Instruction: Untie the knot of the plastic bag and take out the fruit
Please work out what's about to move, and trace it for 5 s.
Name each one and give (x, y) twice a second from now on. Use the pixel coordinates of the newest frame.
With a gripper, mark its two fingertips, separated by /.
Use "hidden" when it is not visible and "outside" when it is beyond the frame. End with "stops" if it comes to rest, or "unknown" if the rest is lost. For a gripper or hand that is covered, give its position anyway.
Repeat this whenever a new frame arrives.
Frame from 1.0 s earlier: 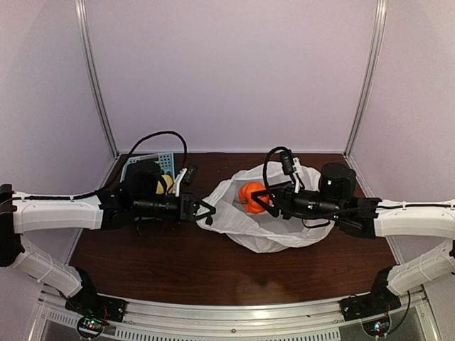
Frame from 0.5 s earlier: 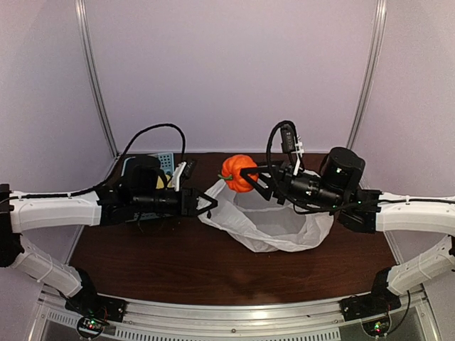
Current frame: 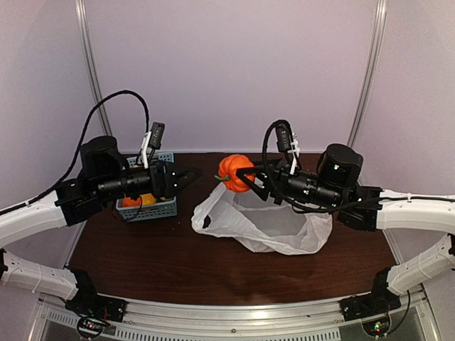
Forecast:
small orange pumpkin: (236, 173) (226, 180) (223, 181) (223, 183) (209, 169) (160, 164) (133, 175) (129, 185) stops
robot's left gripper: (189, 169)/(201, 172) (213, 165)/(216, 168) (219, 164)/(223, 165) (223, 171)/(226, 172) (219, 167)/(224, 167) (143, 153)/(155, 148) (119, 173)/(134, 167) (120, 180)/(138, 174) (117, 175)/(138, 169) (99, 170)/(120, 162) (78, 158)/(100, 151)
robot's right gripper: (237, 172)/(244, 167) (225, 181)/(233, 172) (221, 182)/(230, 172) (221, 184)/(230, 174) (220, 184)/(240, 166) (268, 155)/(295, 149) (293, 151)/(321, 152) (295, 151)/(323, 153) (294, 153)/(323, 155) (319, 141)/(346, 147) (356, 153)/(381, 161)

